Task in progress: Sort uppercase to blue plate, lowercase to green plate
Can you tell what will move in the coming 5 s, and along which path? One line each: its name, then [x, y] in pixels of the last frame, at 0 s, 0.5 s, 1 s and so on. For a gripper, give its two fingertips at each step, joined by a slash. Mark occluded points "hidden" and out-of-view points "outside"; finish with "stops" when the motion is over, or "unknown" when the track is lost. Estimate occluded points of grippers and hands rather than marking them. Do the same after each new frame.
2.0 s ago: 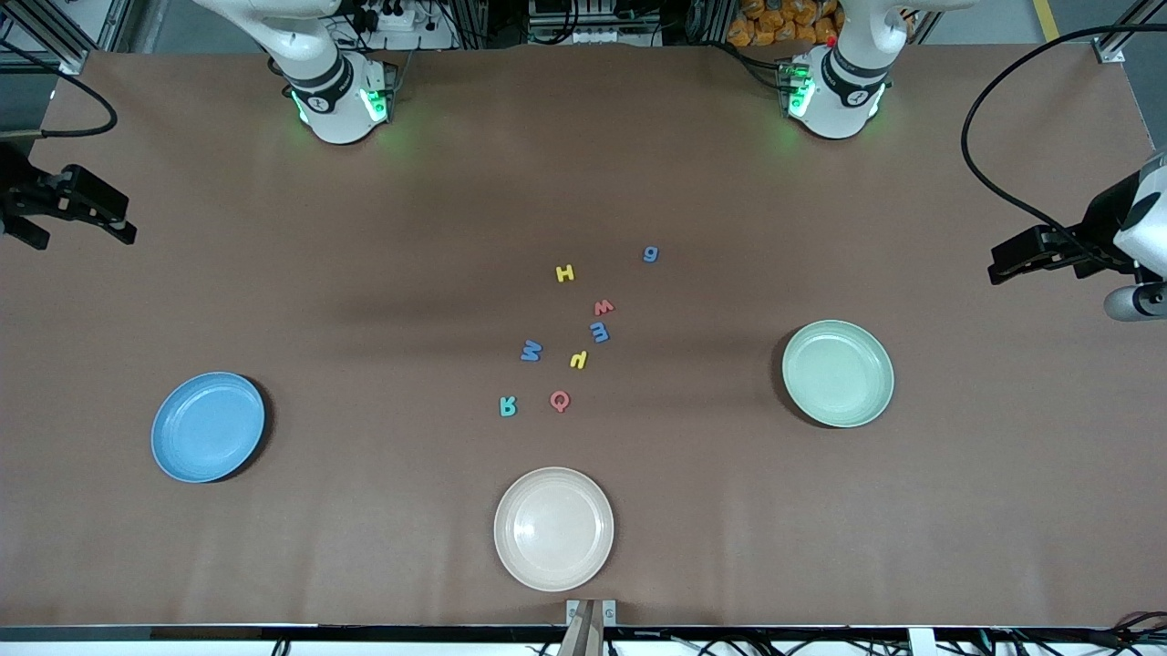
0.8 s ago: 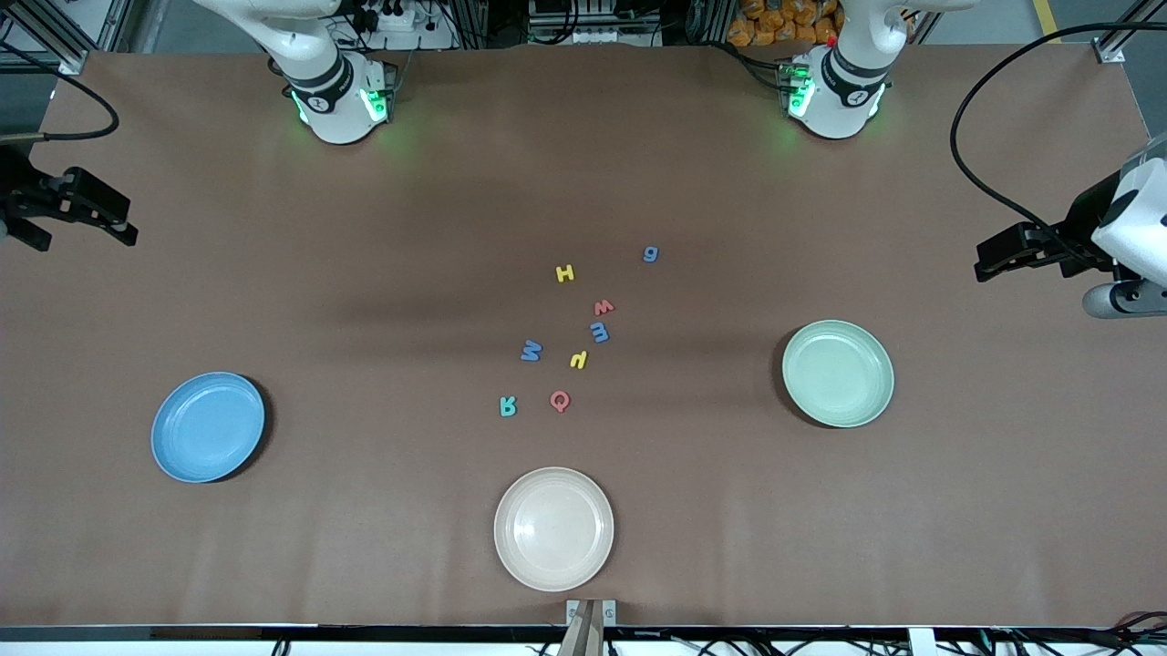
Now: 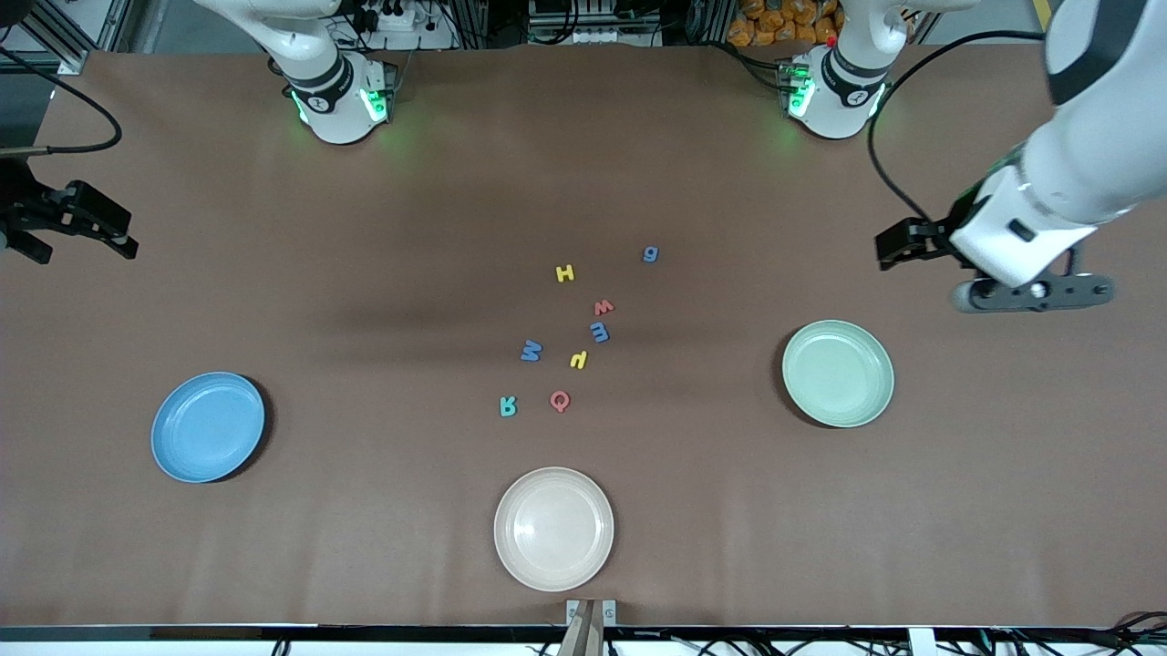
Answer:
robot's left gripper: [883, 265]/[957, 262] [810, 281]/[877, 280] [734, 275]/[794, 277] [679, 257]/[733, 263] [655, 255]/[704, 261] [631, 259]/[677, 265] [626, 260]/[670, 266] [625, 251]/[668, 257] stops
robot's right gripper: [55, 258]/[134, 253] [51, 257]/[131, 253] [41, 257]/[120, 254] [28, 250]/[110, 247] [26, 252]/[108, 249] [28, 257]/[108, 255] [54, 298]/[125, 299] [74, 302]/[137, 305] [107, 309]/[164, 312] [115, 306]/[168, 310] [141, 319]/[193, 321]

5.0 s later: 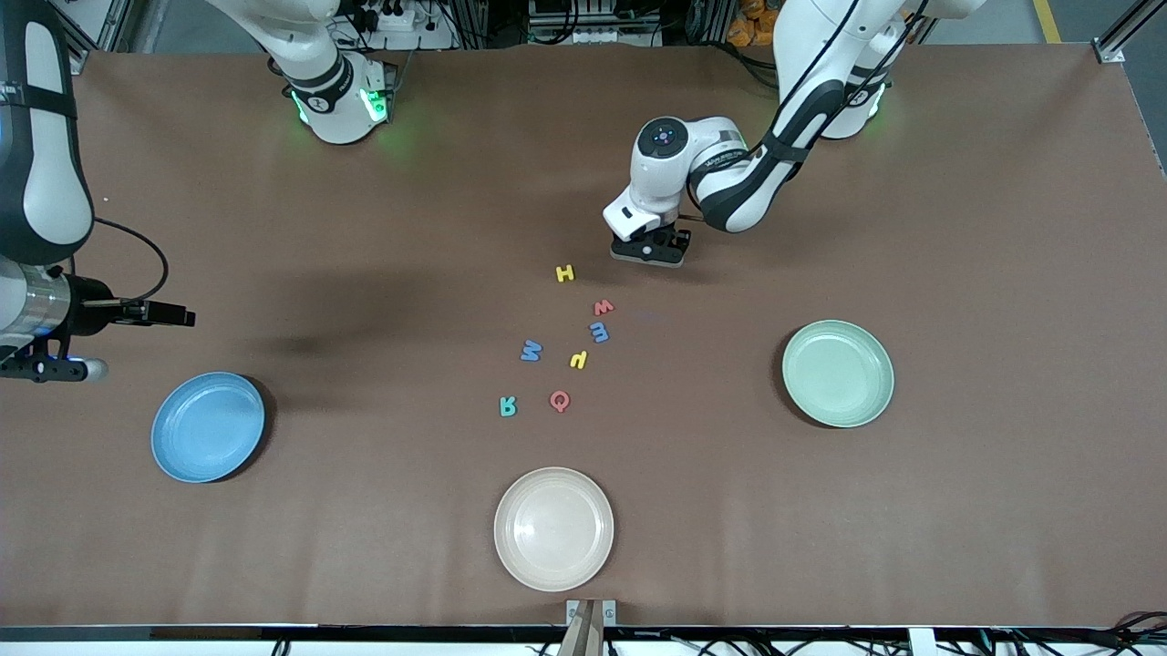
robot's left gripper: [632, 256]/[663, 260] [636, 257]/[658, 261] [640, 259]/[653, 261] [641, 259]/[653, 260] [655, 270]/[667, 272] [702, 296]/[716, 297] [793, 319]/[808, 322] [834, 331]/[849, 335] [847, 355]/[861, 360] [843, 368]/[857, 373] [840, 370]/[855, 375]
robot's right gripper: [141, 318]/[192, 320] [147, 322]/[198, 325] [166, 343]/[217, 344] [232, 382]/[282, 377] [295, 415]/[344, 405] [402, 425]/[450, 418] [462, 416]/[508, 412] [476, 418]/[522, 411] [481, 416]/[527, 408] stops

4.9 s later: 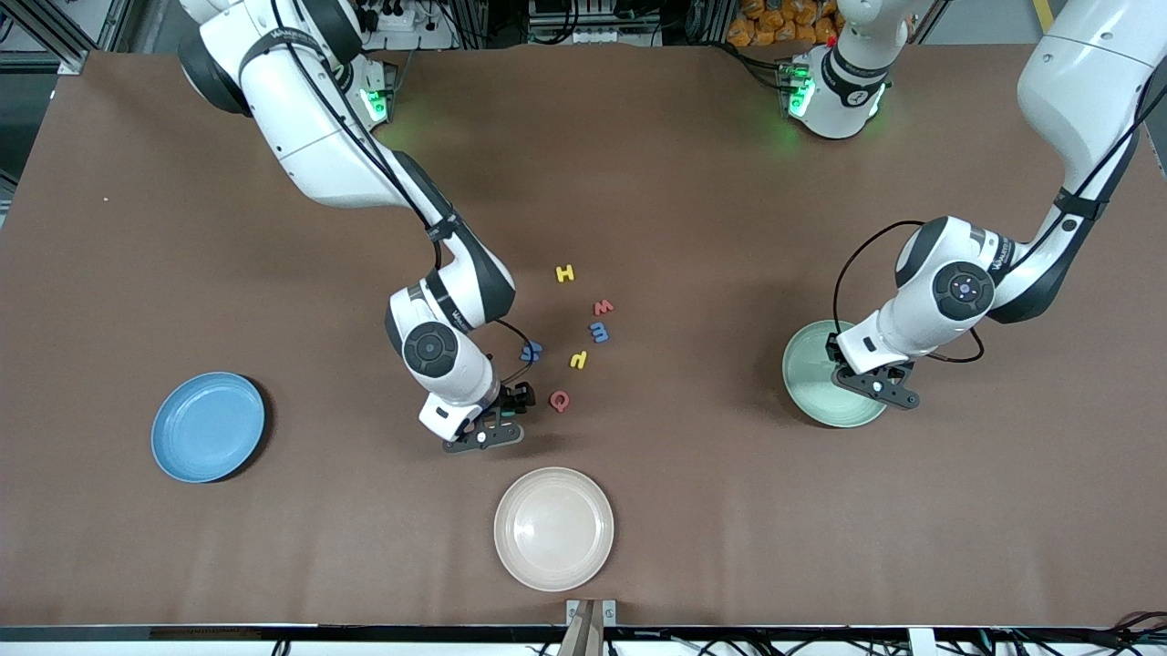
robot's left gripper: [840, 369]/[854, 374] [843, 376]/[866, 384] [862, 373]/[898, 384] [860, 360]/[900, 370] [800, 344]/[838, 351] [734, 325]/[769, 331] [669, 309]/[702, 319] [630, 311]/[661, 319] [609, 312]/[640, 319] [596, 330]/[626, 336] [586, 348]/[617, 353]
robot's right gripper: [481, 417]/[523, 408] [498, 416]/[513, 413] [440, 437]/[456, 436] [360, 452]/[377, 451] [238, 453]/[256, 449] [175, 447]/[201, 439] [164, 449]/[219, 432] stops

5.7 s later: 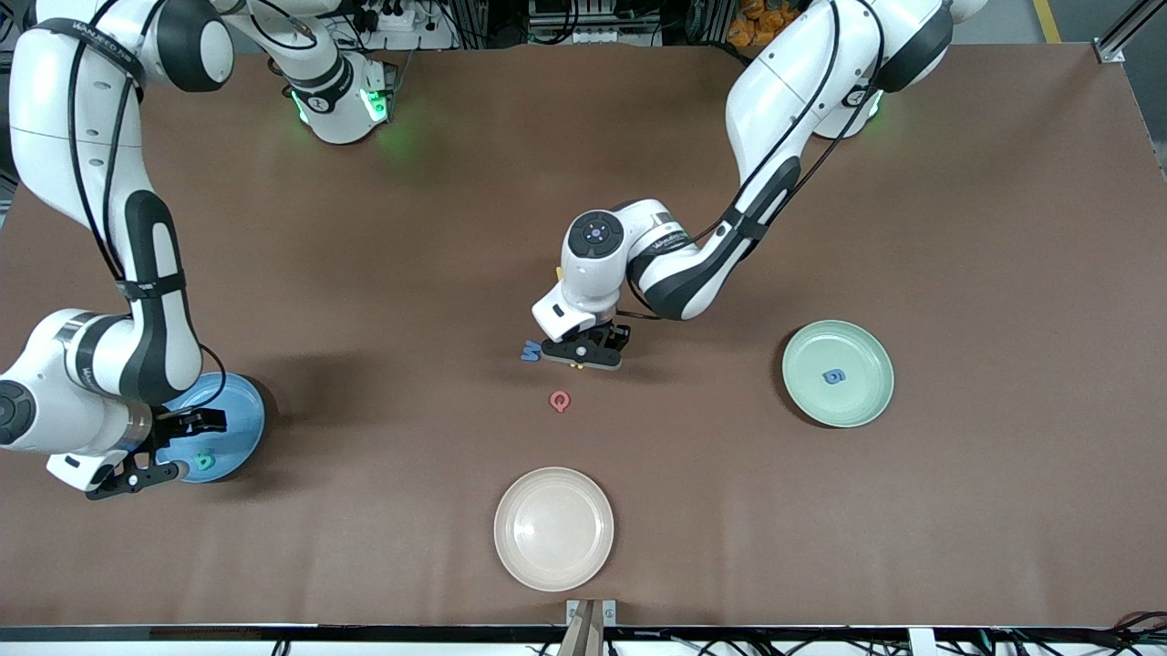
robot's left gripper: [570, 349]/[599, 354] [570, 354]/[599, 359] [566, 351]/[595, 356] [569, 354]/[596, 358] [571, 355]/[590, 358] [575, 357]/[589, 359] [576, 357]/[589, 359] [581, 363]/[593, 365] [611, 376]/[624, 378] [670, 385]/[683, 387] [757, 367]/[771, 370]
robot's right gripper: [169, 441]/[221, 427] [169, 441]/[221, 427] [169, 441]/[221, 427] [169, 441]/[221, 427] [169, 441]/[221, 427] [170, 441]/[222, 427] [170, 441]/[222, 427] [173, 442]/[225, 427] [188, 444]/[239, 429] [230, 449]/[278, 431] [316, 447]/[365, 429]

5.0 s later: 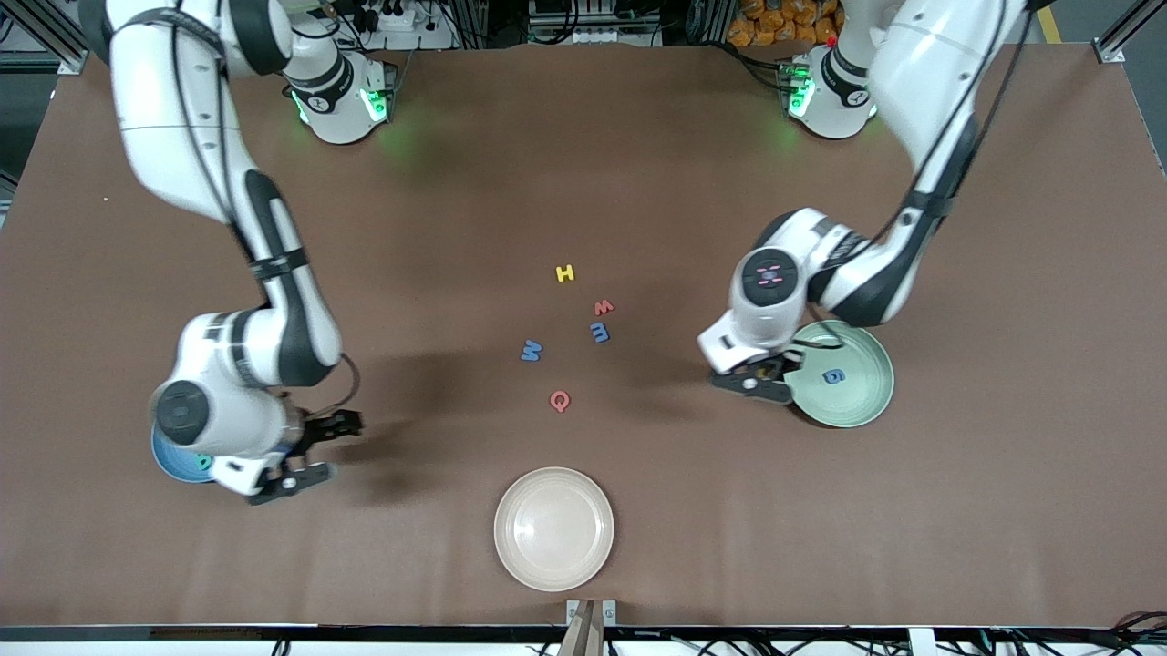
red letter Q: [560, 401] [560, 401] [560, 401] hidden hidden hidden hidden hidden [332, 432] [267, 433] [215, 414]
robot's left gripper: [749, 368]/[763, 371] [828, 359]/[841, 363] [853, 357]/[866, 361] [846, 356]/[859, 361] [834, 356]/[858, 364] [791, 349]/[819, 354] [760, 341]/[787, 344] [750, 339]/[776, 342] [705, 318]/[730, 322] [670, 293]/[692, 304] [646, 278]/[665, 295]
robot's right gripper: [306, 448]/[355, 430] [423, 436]/[471, 414] [515, 396]/[560, 372] [540, 393]/[583, 371] [537, 400]/[580, 378] [540, 401]/[579, 381] [552, 402]/[568, 394] [518, 432]/[536, 425] [388, 425]/[409, 422] [246, 427]/[267, 423] [202, 411]/[223, 406]

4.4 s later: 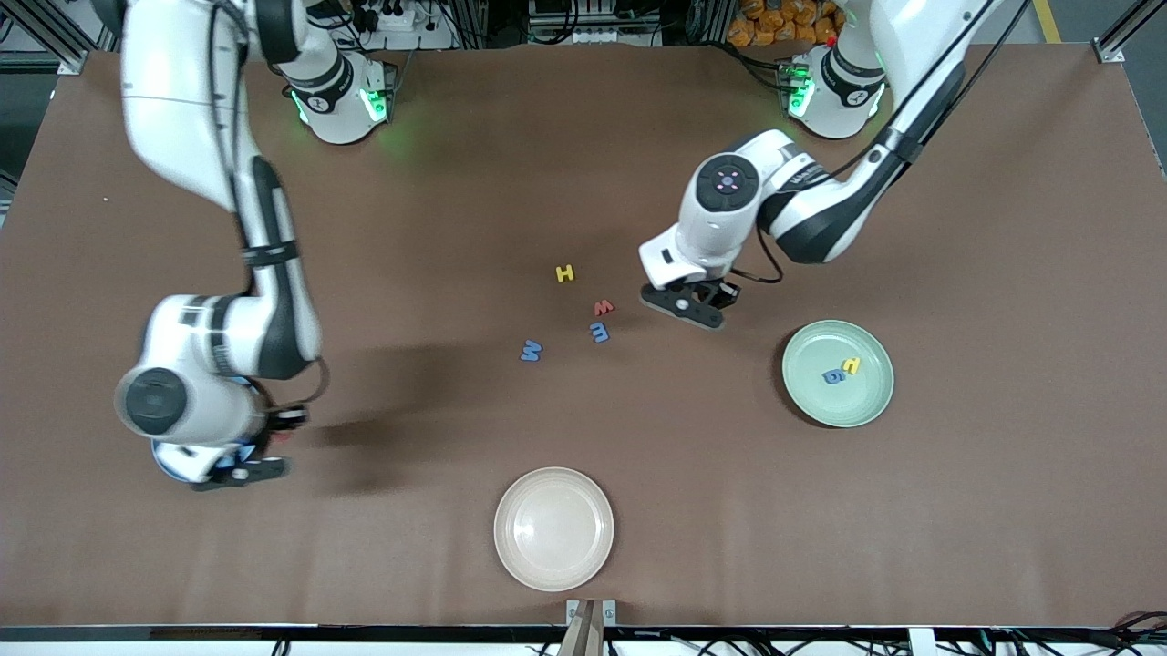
red letter Q: [279, 437] [222, 416] stops
robot's left gripper: [676, 298]/[699, 307] [651, 281]/[670, 297] [626, 265]/[641, 284] [601, 274]/[611, 293] [596, 288]/[606, 307] [590, 287]/[599, 306] [597, 296]/[605, 315] stops
robot's right gripper: [270, 428]/[291, 424] [209, 413]/[230, 408] [185, 412]/[233, 401] [167, 408]/[221, 397] [168, 408]/[222, 400] [181, 404]/[235, 399] [180, 391]/[233, 386] stops

